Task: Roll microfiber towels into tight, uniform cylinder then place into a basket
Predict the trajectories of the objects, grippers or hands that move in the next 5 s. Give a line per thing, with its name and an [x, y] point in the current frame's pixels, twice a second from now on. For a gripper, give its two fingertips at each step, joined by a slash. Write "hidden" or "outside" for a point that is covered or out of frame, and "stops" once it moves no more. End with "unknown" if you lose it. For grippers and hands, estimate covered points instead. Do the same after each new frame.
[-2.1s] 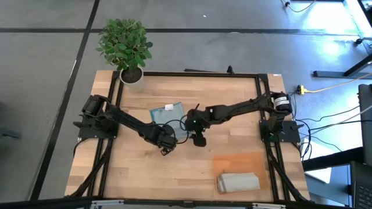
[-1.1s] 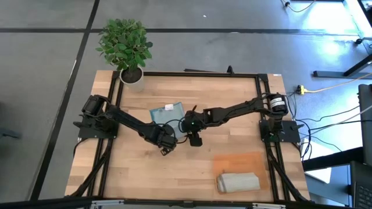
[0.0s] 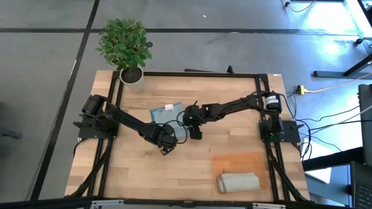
robot's right gripper: [188, 129]/[187, 122] [188, 127]/[188, 120] [188, 133]/[186, 125] [188, 140]/[185, 133] [189, 141]/[186, 133] [189, 141]/[186, 133] [188, 140]/[185, 133] [187, 138]/[185, 131] [186, 136]/[185, 133] stops

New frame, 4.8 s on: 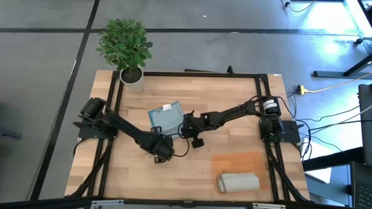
light blue microfiber towel: [169, 122] [169, 122] [169, 122] [170, 127] [172, 134] [172, 130] [174, 126] [174, 121] stops
robot's left gripper: [163, 141]/[163, 146] [159, 137]/[161, 142] [159, 138]/[160, 142] [159, 144]/[159, 144] [159, 152]/[159, 152] [160, 143]/[160, 143] [159, 137]/[159, 137] [160, 131]/[160, 131] [160, 128]/[161, 130] [159, 124]/[162, 126] [162, 124]/[163, 126]
robot's right gripper: [185, 134]/[185, 133] [185, 134]/[185, 133] [185, 134]/[185, 133] [187, 136]/[187, 135] [188, 145]/[188, 145] [188, 134]/[188, 134] [187, 126]/[187, 126] [187, 119]/[187, 119] [185, 118]/[187, 114] [186, 115]/[189, 111] [185, 115]/[188, 111]

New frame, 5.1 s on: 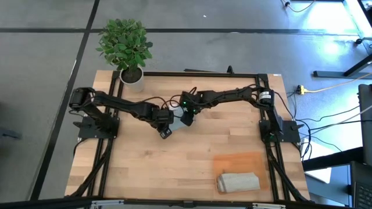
robot's left gripper: [163, 125]/[165, 127] [161, 124]/[162, 126] [162, 126]/[163, 129] [162, 132]/[163, 134] [162, 132]/[163, 134] [163, 132]/[164, 134] [164, 132]/[165, 134] [164, 132]/[165, 135] [166, 131]/[167, 133] [167, 132]/[167, 134] [167, 135]/[167, 138]
robot's right gripper: [185, 115]/[188, 111] [185, 119]/[187, 115] [187, 121]/[188, 116] [188, 137]/[187, 131] [190, 138]/[188, 133] [190, 136]/[189, 130] stops

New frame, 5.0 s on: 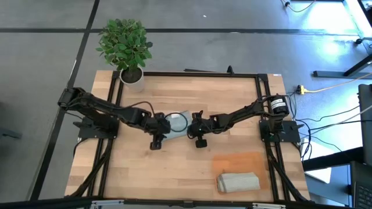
light blue microfiber towel: [175, 126] [175, 125] [175, 125] [175, 126] [176, 130] [177, 131] [177, 134] [178, 136] [178, 132] [179, 135] [179, 137]
robot's left gripper: [167, 135]/[167, 138] [167, 137]/[166, 140] [166, 135]/[166, 138] [163, 134]/[164, 137] [162, 142]/[162, 142] [162, 141]/[162, 141] [163, 141]/[163, 141] [163, 139]/[163, 139] [164, 132]/[164, 132] [164, 139]/[164, 139] [163, 140]/[163, 140]
robot's right gripper: [190, 133]/[190, 133] [189, 133]/[189, 132] [189, 133]/[189, 132] [189, 133]/[189, 133] [190, 140]/[190, 139] [190, 136]/[190, 136] [192, 134]/[192, 134] [193, 134]/[193, 134] [192, 126]/[193, 126] [194, 133]/[194, 133] [194, 134]/[194, 134]

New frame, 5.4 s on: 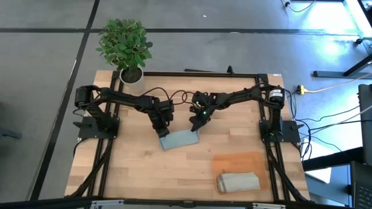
robot's left gripper: [164, 137]/[164, 137] [164, 133]/[165, 134] [164, 127]/[165, 129] [162, 115]/[163, 118] [152, 115]/[152, 118] [148, 120]/[148, 123] stops
robot's right gripper: [193, 131]/[193, 131] [192, 131]/[194, 130] [191, 126]/[194, 125] [190, 116]/[192, 113] [188, 127]/[188, 121] [188, 127]/[188, 121] [189, 130]/[188, 124] [188, 130]/[187, 123] [183, 129]/[183, 121] [179, 135]/[176, 118] [175, 141]/[173, 125]

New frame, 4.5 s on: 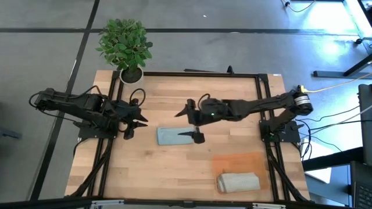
light blue microfiber towel: [176, 136] [176, 136] [176, 136] [175, 136] [175, 137] [175, 138] [176, 139] [177, 140] [178, 138] [184, 132] [206, 135]
robot's left gripper: [148, 122]/[148, 126] [148, 122]/[148, 126] [148, 122]/[148, 126] [148, 122]/[148, 126] [148, 122]/[148, 126] [148, 122]/[148, 126] [148, 122]/[148, 126] [149, 122]/[148, 126] [148, 127]/[147, 130] [148, 127]/[148, 130] [151, 134]/[150, 137]
robot's right gripper: [179, 135]/[176, 118] [175, 141]/[173, 125] [177, 143]/[174, 129] [177, 145]/[175, 132] [177, 146]/[173, 132] [179, 147]/[175, 135] [177, 144]/[176, 138] [176, 143]/[175, 138] [176, 138]/[176, 134] [179, 130]/[179, 129] [203, 131]/[203, 129]

